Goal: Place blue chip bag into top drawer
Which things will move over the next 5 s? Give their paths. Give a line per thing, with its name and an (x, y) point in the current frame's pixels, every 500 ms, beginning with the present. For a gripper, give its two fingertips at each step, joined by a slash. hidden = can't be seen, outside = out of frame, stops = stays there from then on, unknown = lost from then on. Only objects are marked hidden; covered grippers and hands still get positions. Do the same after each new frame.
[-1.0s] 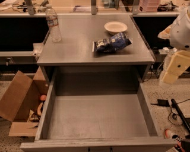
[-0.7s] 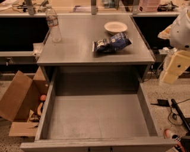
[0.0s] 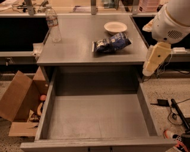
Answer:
robot gripper with yellow fingers: (147, 74)/(144, 29) (134, 69)/(133, 29) (131, 66)/(130, 29) (127, 62)/(126, 29) (123, 58)/(125, 29) (120, 54)/(123, 31) (118, 50)/(120, 35) (116, 47)/(117, 39) (117, 44)/(117, 38) (117, 47)/(117, 40) (117, 49)/(117, 42)

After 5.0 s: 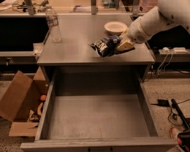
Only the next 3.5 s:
blue chip bag: (111, 46) (108, 59) (106, 72) (105, 84) (100, 95) (93, 99) (88, 100) (86, 101)
robot gripper with yellow fingers: (117, 49)/(117, 42) (116, 61)/(115, 54) (115, 73)/(114, 66) (114, 85)/(113, 78) (110, 95)/(108, 88) (103, 99)/(101, 92) (98, 101)/(97, 94) (96, 101)/(95, 94)

